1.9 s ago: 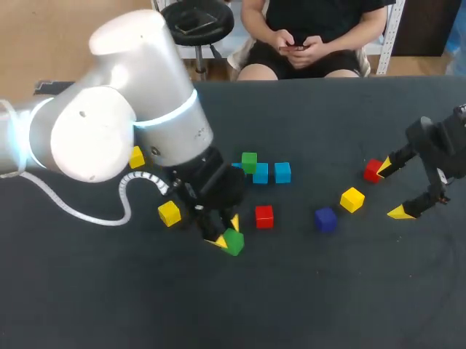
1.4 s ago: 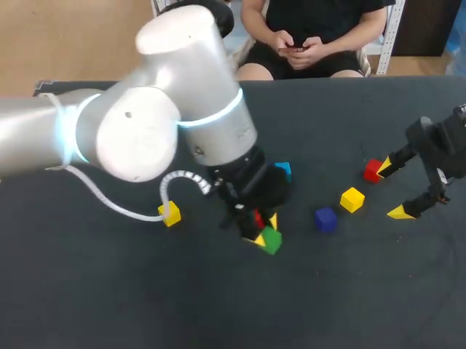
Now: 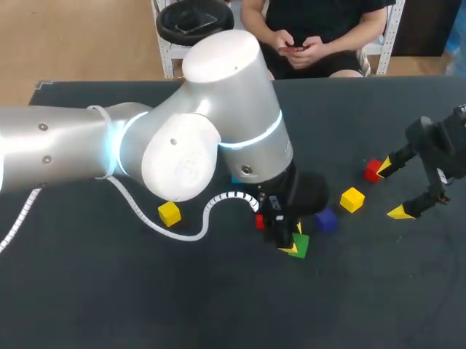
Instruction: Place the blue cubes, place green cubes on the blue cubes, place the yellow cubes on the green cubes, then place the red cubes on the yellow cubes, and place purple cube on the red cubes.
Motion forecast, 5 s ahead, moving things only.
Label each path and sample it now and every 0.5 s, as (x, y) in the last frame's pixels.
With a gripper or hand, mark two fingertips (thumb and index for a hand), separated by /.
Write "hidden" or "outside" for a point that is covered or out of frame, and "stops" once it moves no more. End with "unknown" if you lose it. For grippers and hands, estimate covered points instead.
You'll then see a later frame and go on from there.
robot's left gripper: (297, 236)/(293, 249) (300, 224)/(291, 255) (273, 189)/(261, 227) (210, 166)/(211, 206) (188, 160)/(184, 199) (180, 155)/(175, 193) stops
robot's right gripper: (391, 214)/(381, 176) (391, 214)/(381, 176) (391, 214)/(381, 176) (391, 214)/(381, 176) (391, 214)/(381, 176) (391, 214)/(381, 176) (388, 215)/(379, 178) (337, 243)/(334, 199) (318, 266)/(323, 220) (311, 266)/(324, 222) (304, 261)/(318, 218)

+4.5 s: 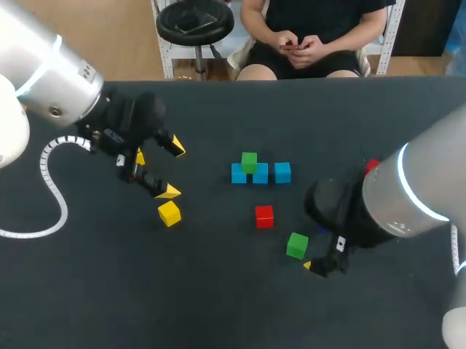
green cube: (297, 246) (297, 245) (297, 245) (296, 243) (296, 236) (299, 217) (302, 186) (296, 170) (285, 165) (276, 164) (275, 164)
robot's right gripper: (311, 266)/(324, 222) (304, 261)/(318, 218) (298, 263)/(312, 222) (301, 250)/(307, 233) (299, 247)/(303, 233) (310, 225)/(309, 209) (313, 188)/(311, 173) (304, 174)/(303, 160) (291, 170)/(290, 157) (281, 169)/(281, 157) (281, 168)/(281, 157)

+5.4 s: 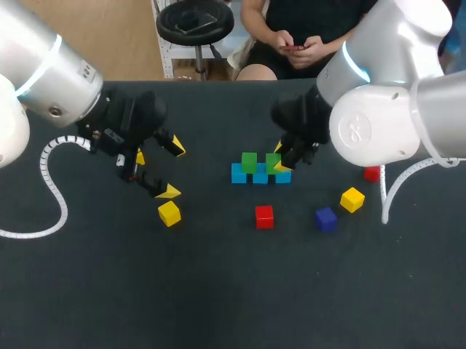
robot's right gripper: (279, 168)/(279, 157) (279, 168)/(279, 157) (280, 168)/(280, 157) (279, 168)/(279, 157) (279, 167)/(278, 156) (278, 169)/(278, 155) (280, 174)/(280, 144) (299, 172)/(297, 138) (334, 183)/(325, 147) (360, 191)/(342, 155) (355, 192)/(336, 155)

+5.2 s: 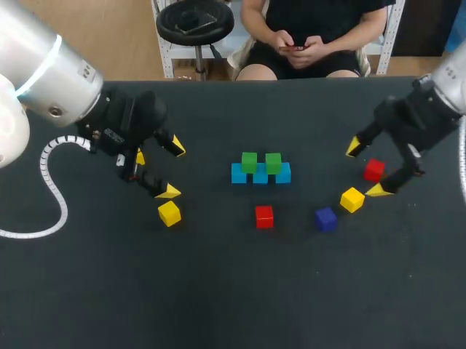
robot's left gripper: (181, 154)/(176, 193) (181, 154)/(176, 193) (181, 154)/(176, 193) (172, 151)/(164, 191) (135, 149)/(109, 189) (115, 154)/(80, 192) (142, 174)/(102, 207) (175, 187)/(137, 216) (186, 197)/(149, 221) (184, 200)/(147, 223) (177, 207)/(159, 218)
robot's right gripper: (368, 193)/(351, 156) (416, 197)/(403, 160) (430, 199)/(417, 162) stops

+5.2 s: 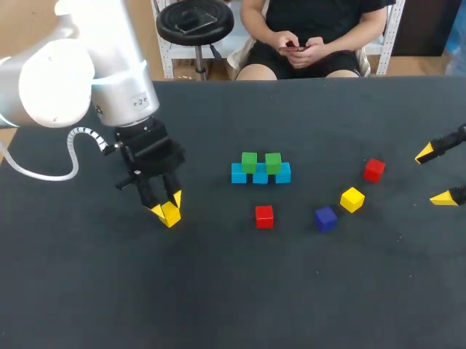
yellow cube: (170, 214) (173, 197) (194, 170) (226, 151) (253, 145) (261, 150) stops
robot's left gripper: (175, 208)/(163, 215) (177, 191)/(167, 201) (188, 156)/(184, 168) (227, 141)/(224, 153) (254, 136)/(252, 147) (263, 140)/(262, 150) (264, 141)/(263, 150) stops

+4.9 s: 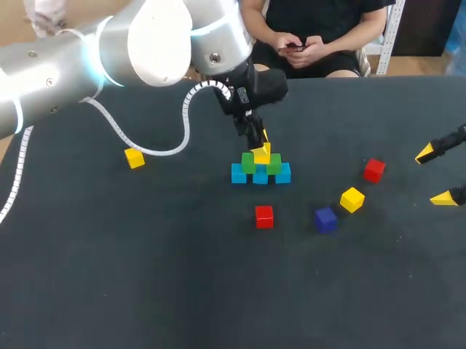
yellow cube: (135, 157) (135, 157) (135, 157) (135, 157) (135, 157) (135, 157) (135, 157) (135, 157) (135, 157) (135, 156) (149, 148)
hand on the left: (301, 44)/(288, 53) (293, 44)/(287, 52) stops
robot's left gripper: (263, 144)/(263, 153) (264, 139)/(262, 159) (257, 124)/(255, 152) (200, 118)/(202, 147) (149, 129)/(161, 158) (123, 136)/(136, 165) (121, 132)/(132, 160) (125, 138)/(136, 163) (126, 146)/(137, 170) (128, 153)/(131, 161) (140, 144)/(143, 153)

